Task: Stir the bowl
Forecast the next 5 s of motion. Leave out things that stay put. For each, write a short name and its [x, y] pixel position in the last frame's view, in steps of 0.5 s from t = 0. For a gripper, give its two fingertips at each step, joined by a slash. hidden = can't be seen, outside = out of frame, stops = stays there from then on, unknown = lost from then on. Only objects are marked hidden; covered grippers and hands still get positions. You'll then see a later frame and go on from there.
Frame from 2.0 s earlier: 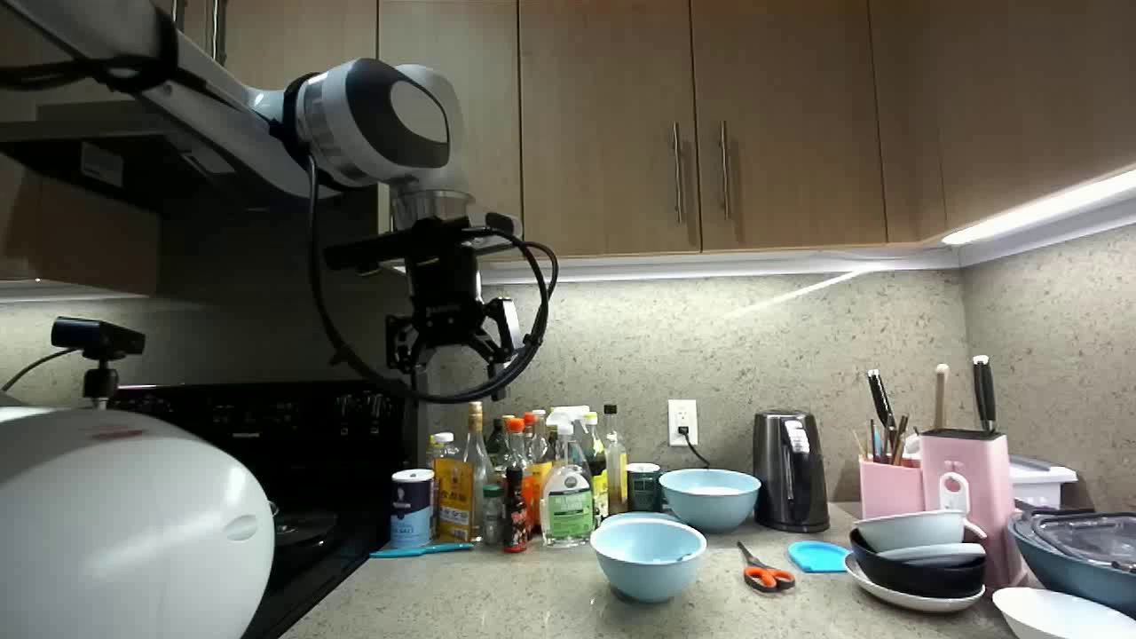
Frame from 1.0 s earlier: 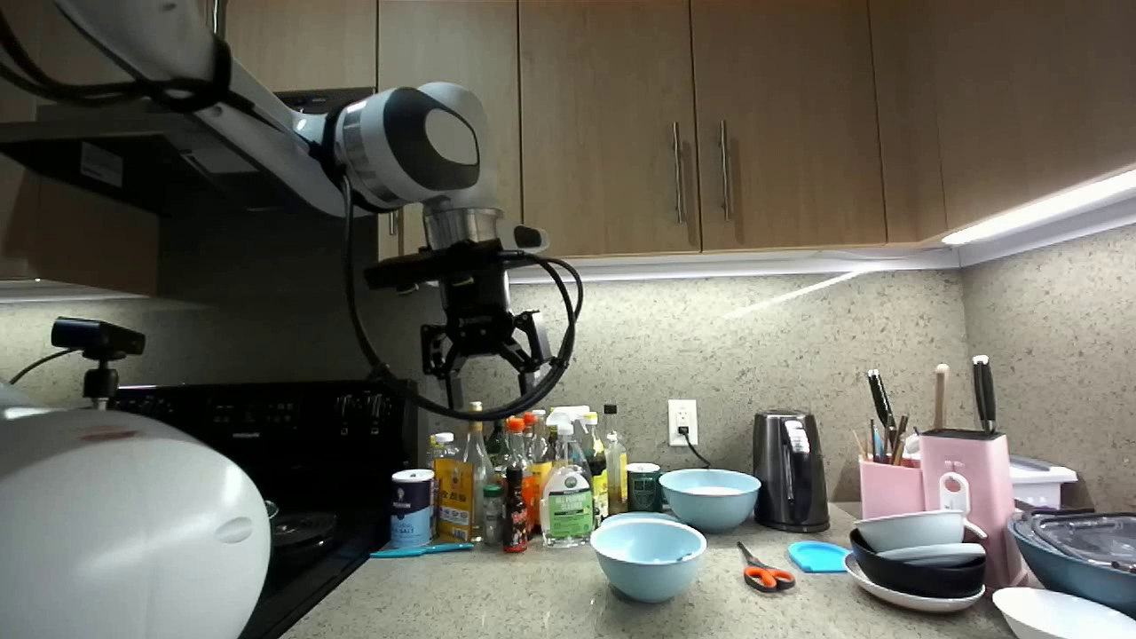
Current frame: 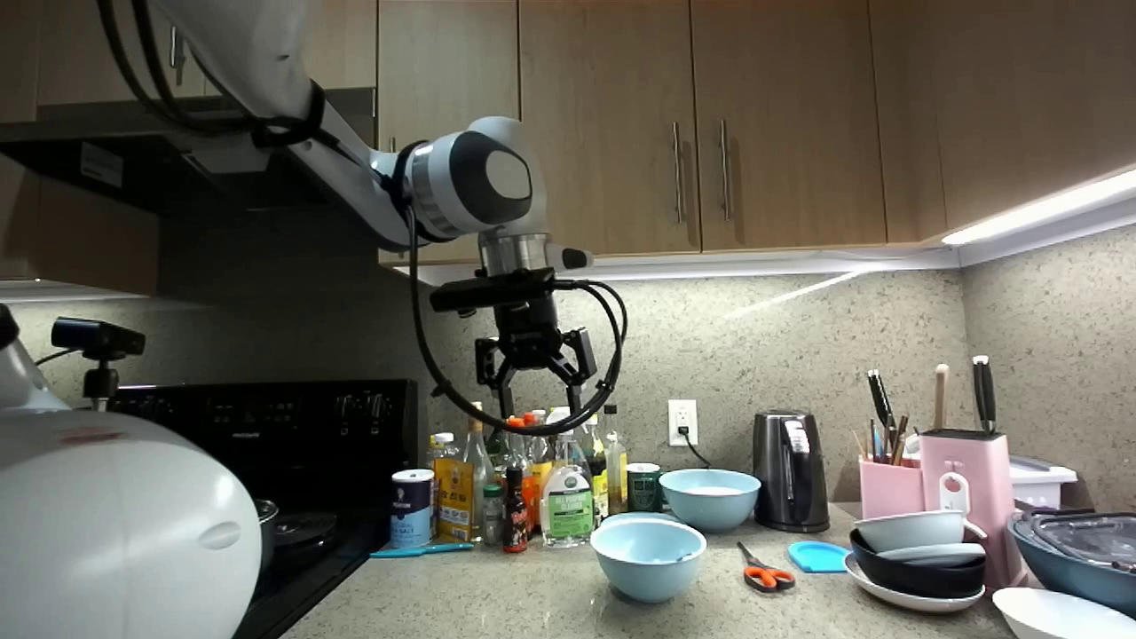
gripper: [573, 415]/[511, 417] [616, 436]/[556, 435] [634, 444]/[576, 444] [652, 462]/[592, 461] [697, 505]/[638, 503] [707, 519]/[648, 517] [710, 540]/[647, 540] [710, 545]/[648, 545] [701, 540]/[643, 544] [702, 565]/[655, 566] [692, 571]/[675, 571]

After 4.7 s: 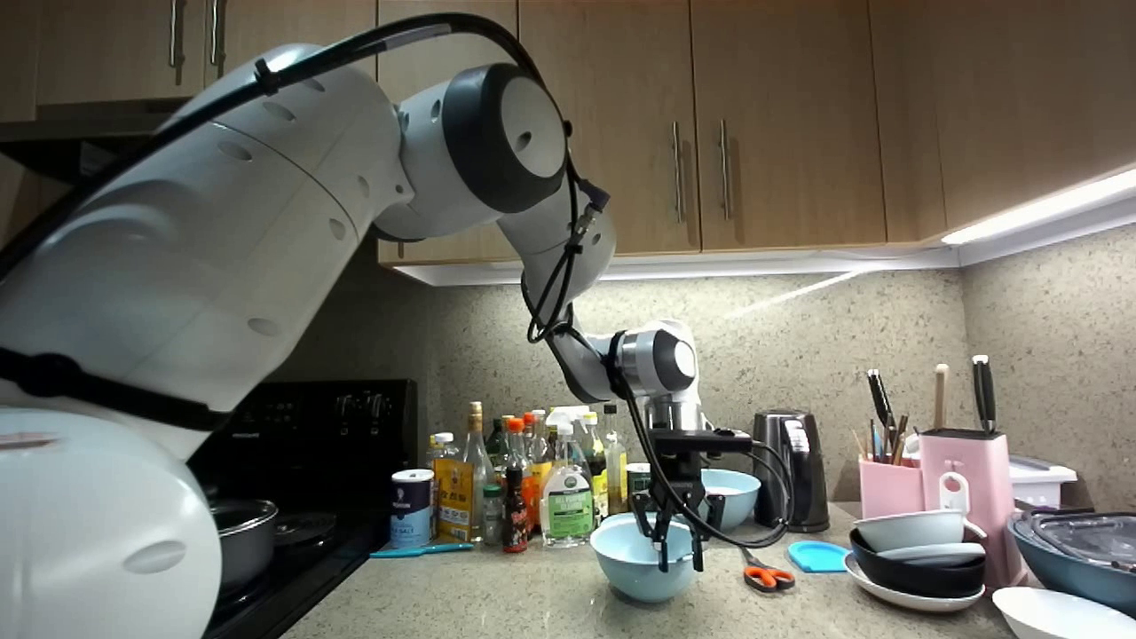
metal spoon: [667, 564] [670, 562] [671, 549] [672, 522] [675, 522] [672, 521] [666, 531] [663, 538] [664, 531] [653, 530] [642, 530]
gripper: [698, 570]/[665, 571] [689, 568]/[679, 568] [684, 536]/[675, 536] [680, 499]/[671, 502] [679, 504]/[669, 506] [674, 498]/[664, 500] [665, 518]/[655, 519] [669, 516]/[659, 518] [675, 509]/[666, 512] [676, 506]/[667, 508] [651, 505]/[643, 508]

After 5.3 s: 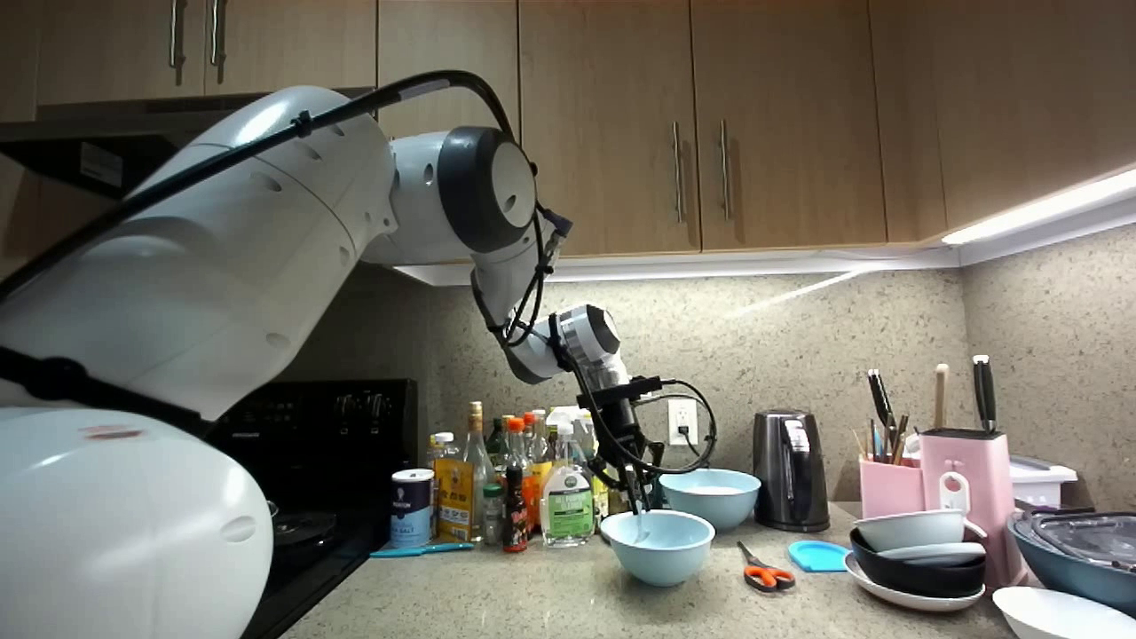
metal spoon: [641, 532] [656, 537] [698, 531] [691, 531] [653, 527] [650, 527] [673, 532] [699, 530] [690, 522] [666, 520] [663, 519]
gripper: [648, 512]/[639, 515] [662, 516]/[653, 518] [702, 508]/[693, 512] [700, 506]/[691, 510] [662, 503]/[655, 507] [657, 502]/[650, 507] [677, 505]/[669, 509] [711, 505]/[703, 510] [704, 495]/[696, 500] [679, 494]/[672, 498] [663, 494]/[657, 498]

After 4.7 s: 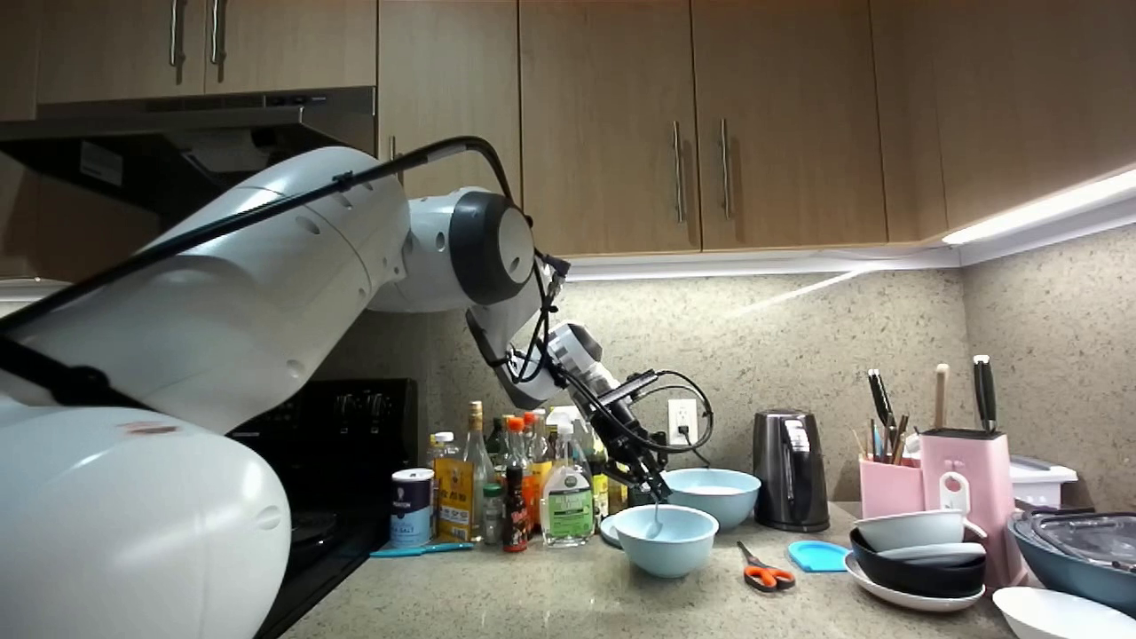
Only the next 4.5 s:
metal spoon: [657, 520] [666, 518] [676, 517] [661, 521] [645, 525] [656, 517] [685, 499] [685, 519] [659, 536] [660, 541]
gripper: [670, 496]/[663, 500] [667, 492]/[661, 497] [686, 490]/[679, 495] [702, 511]/[695, 516] [659, 511]/[652, 516] [664, 486]/[657, 491] [692, 469]/[686, 475] [697, 497]/[689, 501] [662, 514]/[652, 520] [661, 487]/[630, 501]

